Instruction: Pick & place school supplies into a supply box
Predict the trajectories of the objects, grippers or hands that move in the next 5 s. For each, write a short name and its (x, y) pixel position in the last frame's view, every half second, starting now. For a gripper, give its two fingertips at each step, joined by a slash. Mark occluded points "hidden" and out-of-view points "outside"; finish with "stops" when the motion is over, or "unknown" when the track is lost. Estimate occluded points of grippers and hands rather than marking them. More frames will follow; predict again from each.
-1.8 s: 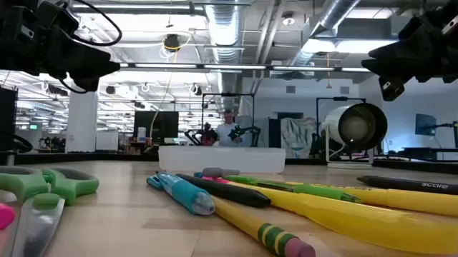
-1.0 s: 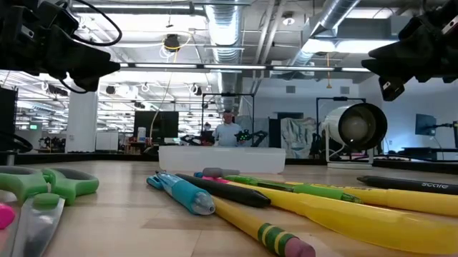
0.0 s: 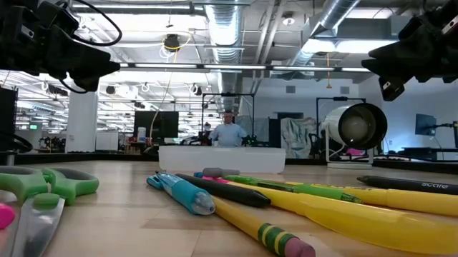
robot's left gripper: (118, 67)/(109, 59) (118, 67)/(109, 59) (119, 66)/(112, 53) (116, 72)/(113, 54) (118, 73)/(114, 55) (124, 76)/(123, 60) (121, 24)/(114, 6) (114, 1)/outside (120, 20)/(112, 2) (122, 44)/(116, 27) (120, 50)/(115, 33)
robot's right gripper: (368, 57)/(362, 65) (368, 57)/(362, 65) (368, 57)/(362, 65) (368, 26)/(361, 36) outside/(368, 9) (371, 3)/(365, 14) outside outside outside (343, 62)/(349, 72) (420, 122)/(430, 128)

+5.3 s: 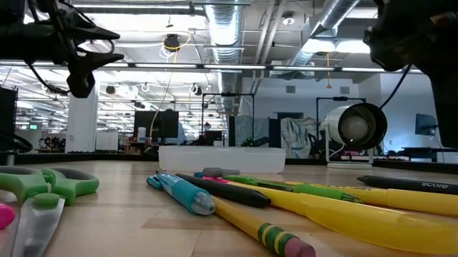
black pen: hidden hidden hidden hidden hidden (406, 183) (409, 183) (413, 183) (414, 183) (414, 183) (402, 173)
black pen with white logo: (415, 186) (415, 186) (411, 186) (408, 187) (405, 187) stops
robot's left gripper: (123, 54)/(119, 38) (123, 55)/(119, 38) (123, 56)/(120, 39) (123, 60)/(120, 43) (123, 62)/(120, 46) (123, 64)/(120, 48) (123, 65)/(120, 49) (123, 66)/(122, 51) stops
robot's right gripper: (451, 146)/outside (430, 174)/(441, 176) (441, 197)/(452, 199) (429, 182)/(438, 185) (426, 171)/(434, 174) (436, 188)/(443, 189) outside outside outside outside outside

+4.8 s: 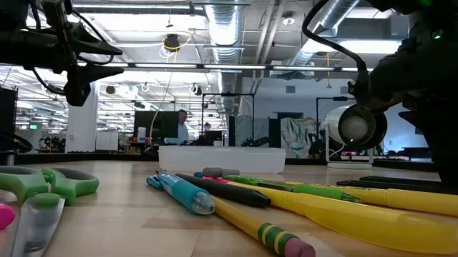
black pen: (414, 183) (384, 158) (354, 133) (324, 108) (284, 106) (252, 105) hidden hidden hidden hidden hidden
robot's left gripper: (123, 69)/(122, 53) (123, 69)/(122, 54) (123, 69)/(122, 54) (123, 69)/(122, 54) (123, 70)/(122, 54) (123, 70)/(122, 54) (124, 71)/(123, 56) (124, 71)/(123, 56) (124, 71)/(124, 57) (117, 56)/(113, 38) (97, 44)/(86, 21)
robot's right gripper: outside (440, 188)/(441, 188) (399, 165)/(400, 165) (322, 110)/(322, 111) (259, 105)/(260, 105) (250, 106)/(251, 106) (227, 105)/(228, 105) (234, 135)/(236, 136) (232, 124)/(238, 127) (276, 72)/(279, 78) (336, 88)/(341, 94)

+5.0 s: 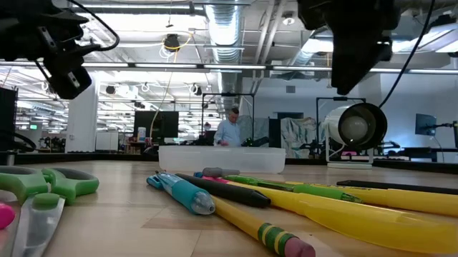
green-handled scissors: (43, 200) (43, 200) (43, 200) (43, 200) (43, 200) (44, 199) (45, 198) (50, 195) (67, 191) (85, 186) (91, 182)
robot's left gripper: (97, 44)/(86, 21) outside outside (96, 68)/(71, 44) (56, 110)/(17, 98) (57, 161)/(9, 161) (88, 158)/(48, 161) (85, 180)/(38, 184) (79, 189)/(35, 194) (90, 191)/(62, 195) (82, 189)/(59, 193)
robot's right gripper: (336, 88)/(341, 94) (330, 89)/(335, 93) (355, 92)/(357, 93) (409, 86)/(409, 87) (434, 77)/(432, 79) (431, 77)/(430, 79) stops

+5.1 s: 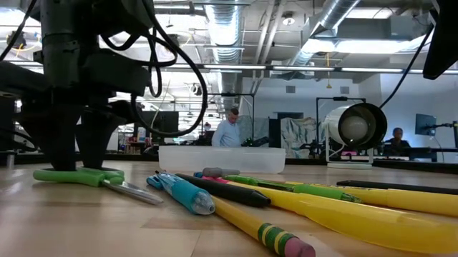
green-handled scissors: (92, 181) (92, 181) (97, 179) (91, 173) (84, 166) (90, 148) (125, 121) (201, 104) (210, 113) (219, 122) (221, 138)
light blue pen: (182, 192) (182, 192) (198, 189) stops
yellow pencil with pink eraser: (254, 226) (254, 226) (291, 218) stops
robot's left gripper: (79, 188)/(56, 193) (73, 188)/(56, 191) (70, 187)/(56, 189) (70, 183)/(57, 185) (65, 175)/(51, 176) (82, 149)/(69, 149) (106, 131)/(94, 130) (168, 114)/(165, 113) (202, 117)/(202, 117) (198, 129)/(197, 130) (197, 137)/(196, 139)
robot's right gripper: (430, 76)/(430, 79) (428, 76)/(429, 79) (420, 76)/(422, 78) (418, 76)/(420, 79) (412, 76)/(414, 78) (411, 76)/(413, 78) (411, 76)/(413, 79) (411, 76)/(413, 79) (406, 75)/(409, 77) (394, 78)/(398, 80) (388, 78)/(392, 80)

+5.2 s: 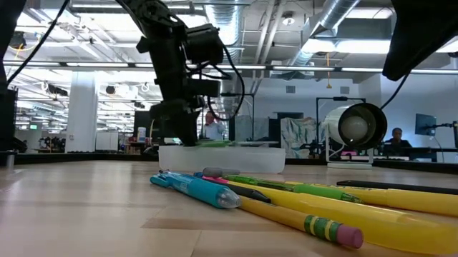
robot's left gripper: (195, 147)/(193, 149) (193, 146)/(190, 150) (194, 129)/(191, 131) (196, 44)/(191, 36) (174, 14)/(170, 4) (161, 15)/(158, 6) (143, 23)/(140, 17) (128, 28)/(127, 26) (129, 28)/(129, 27) (130, 28)/(129, 27) (125, 30)/(122, 30)
robot's right gripper: (388, 77)/(392, 80) (389, 76)/(394, 79) (397, 71)/(400, 76) outside outside/(457, 171) outside/(456, 197) (450, 208)/(449, 207) (435, 207)/(435, 207) (435, 207)/(436, 207) (435, 207)/(435, 207) (415, 193)/(415, 193)

